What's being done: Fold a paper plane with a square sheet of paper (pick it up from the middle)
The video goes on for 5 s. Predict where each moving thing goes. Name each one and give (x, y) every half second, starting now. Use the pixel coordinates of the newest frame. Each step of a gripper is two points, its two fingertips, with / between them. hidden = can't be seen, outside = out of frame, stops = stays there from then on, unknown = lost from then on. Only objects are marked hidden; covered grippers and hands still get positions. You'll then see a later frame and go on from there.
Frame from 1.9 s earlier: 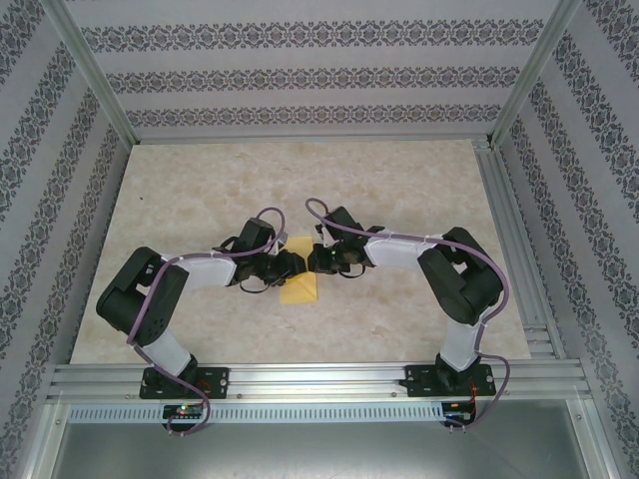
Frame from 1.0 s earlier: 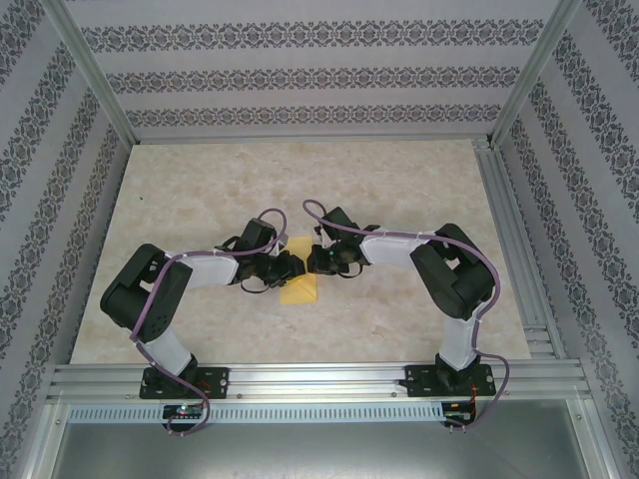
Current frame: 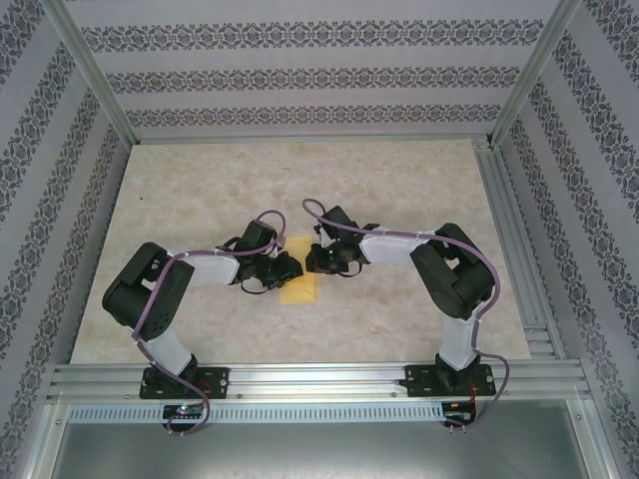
robot's right gripper: (308, 269)/(312, 270) (309, 269)/(310, 269) (310, 268)/(310, 268) (310, 268)/(310, 268) (310, 268)/(310, 268) (311, 267)/(312, 267) (312, 264)/(317, 264) (312, 280)/(315, 280) (307, 291)/(309, 291) (310, 293)/(312, 293) (316, 293)/(317, 293)

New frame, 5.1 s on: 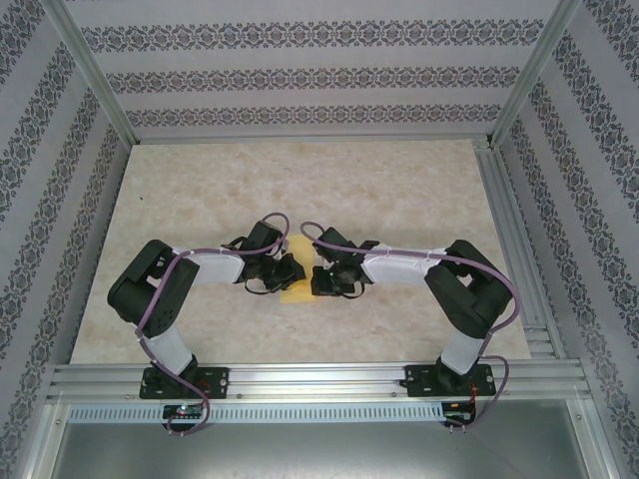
robot's right gripper: (315, 292)/(319, 292) (311, 287)/(318, 288) (313, 285)/(320, 286) (310, 291)/(315, 292) (311, 290)/(312, 291) (313, 291)/(314, 291) (313, 290)/(315, 291) (314, 277)/(322, 277) (307, 288)/(310, 288) (310, 293)/(313, 293) (312, 293)/(315, 293)

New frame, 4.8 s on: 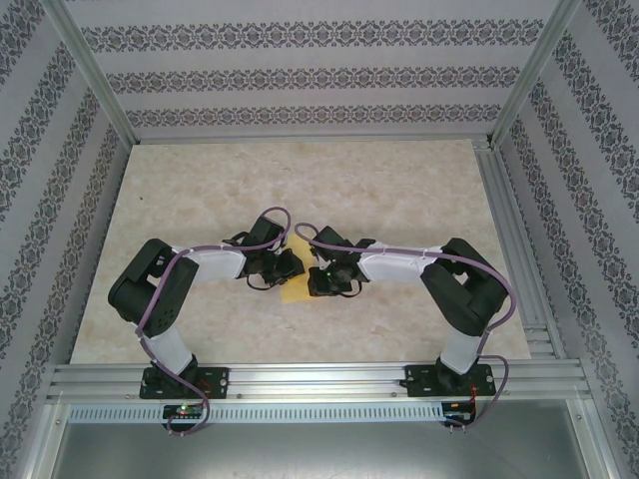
robot's left gripper: (298, 276)/(302, 274) (298, 276)/(302, 274) (298, 276)/(302, 274) (298, 276)/(302, 274) (298, 275)/(302, 272) (278, 260)/(282, 257) (284, 256)/(288, 254) (292, 272)/(296, 270) (294, 271)/(298, 269) (294, 272)/(298, 269) (289, 274)/(292, 272)
robot's right gripper: (312, 293)/(316, 293) (312, 296)/(315, 296) (316, 296)/(319, 296) (307, 294)/(310, 294) (309, 295)/(312, 295) (309, 295)/(312, 296) (307, 293)/(311, 293) (299, 281)/(302, 281) stops

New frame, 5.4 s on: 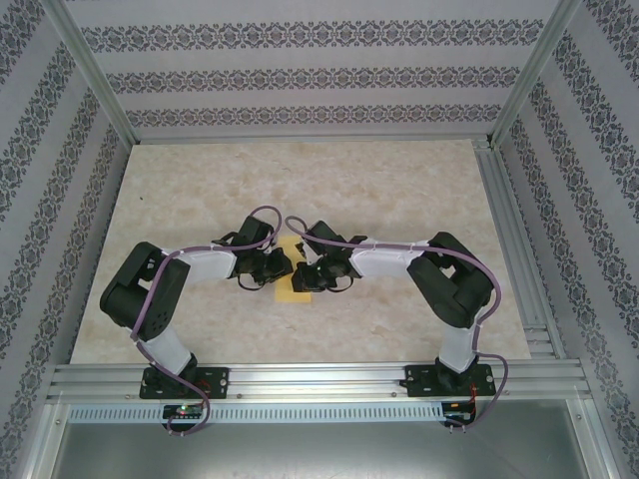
yellow paper sheet: (293, 268) (293, 268) (293, 268) (293, 268) (293, 268) (293, 268) (293, 268) (294, 268) (294, 268) (285, 262) (276, 255)
robot's left gripper: (288, 274)/(291, 272) (288, 274)/(290, 273) (287, 274)/(291, 272) (281, 262)/(290, 257) (277, 275)/(285, 269) (281, 280)/(291, 273) (287, 276)/(294, 271) (284, 278)/(292, 272) (289, 271)/(293, 268) (283, 256)/(283, 256) (253, 227)/(253, 227)
robot's right gripper: (294, 290)/(297, 290) (299, 295)/(302, 295) (312, 299)/(316, 299) (298, 265)/(306, 265) (298, 274)/(303, 274) (303, 273)/(308, 274) (303, 274)/(308, 274) (304, 273)/(309, 274) (304, 273)/(308, 274) (317, 237)/(338, 242) (356, 235)/(388, 244)

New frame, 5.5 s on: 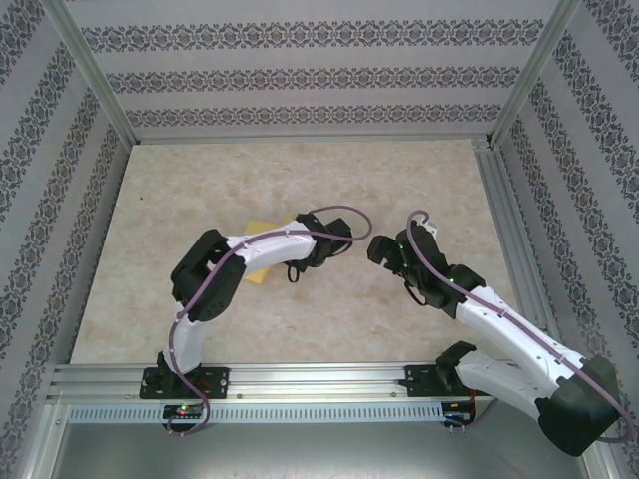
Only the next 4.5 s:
yellow paper sheet: (268, 249) (272, 252) (277, 256) (292, 258) (295, 259) (295, 259) (295, 258) (298, 263) (302, 269) (304, 273)
robot's left gripper: (276, 249)/(277, 250) (298, 266)/(306, 271) (299, 270)/(311, 275) (314, 270)/(329, 275) (291, 242)/(310, 242) (261, 255)/(275, 250) (266, 257)/(275, 253) (279, 267)/(286, 264) (290, 277)/(296, 275) (290, 279)/(295, 278)
robot's right gripper: (376, 245)/(405, 259) (388, 256)/(416, 273) (381, 254)/(409, 271) (379, 241)/(406, 259) (347, 250)/(373, 263) (283, 271)/(299, 275) (297, 276)/(297, 276) (316, 290)/(316, 291) (313, 286)/(320, 288) (318, 290)/(323, 292)

